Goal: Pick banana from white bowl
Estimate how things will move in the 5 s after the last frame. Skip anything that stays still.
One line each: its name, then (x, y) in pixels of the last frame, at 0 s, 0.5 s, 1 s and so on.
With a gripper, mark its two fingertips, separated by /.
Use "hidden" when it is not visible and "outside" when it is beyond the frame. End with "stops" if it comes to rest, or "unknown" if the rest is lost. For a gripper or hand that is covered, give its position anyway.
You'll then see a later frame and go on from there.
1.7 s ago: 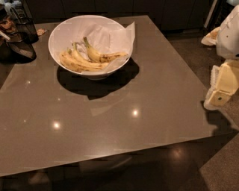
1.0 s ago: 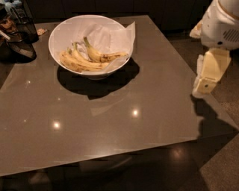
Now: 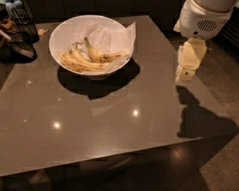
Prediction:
robot gripper: (181, 83)/(179, 79) (163, 62)/(161, 59) (149, 51)/(147, 47) (136, 43)/(135, 40) (123, 36)/(122, 32) (110, 35)/(110, 31) (106, 38)/(106, 35) (106, 43)/(106, 39) (108, 48)/(108, 43) (108, 50)/(108, 44) (105, 53)/(105, 47)

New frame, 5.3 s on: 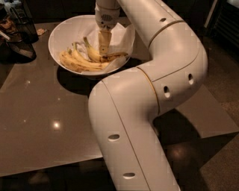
spotted yellow banana: (102, 56) (102, 56) (102, 56) (102, 56) (102, 56) (102, 55) (102, 54) (104, 51) (108, 48) (110, 48) (113, 50)
robot gripper: (103, 55)/(103, 49) (101, 59)/(101, 52) (100, 60)/(101, 53) (101, 61)/(101, 54) (101, 62)/(102, 54) (101, 62)/(102, 55) (101, 61)/(101, 54) (103, 58)/(104, 51) (106, 56)/(107, 48) (107, 55)/(108, 48) (109, 57)/(111, 49)

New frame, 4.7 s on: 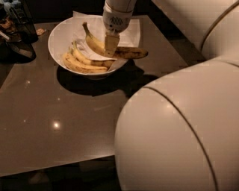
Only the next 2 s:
spotted yellow banana: (112, 49) (114, 50) (112, 56) (110, 64) (112, 68)
robot gripper: (109, 56)/(110, 48) (110, 57)/(111, 49) (109, 63)/(112, 55) (108, 70)/(114, 62) (110, 75)/(115, 66)

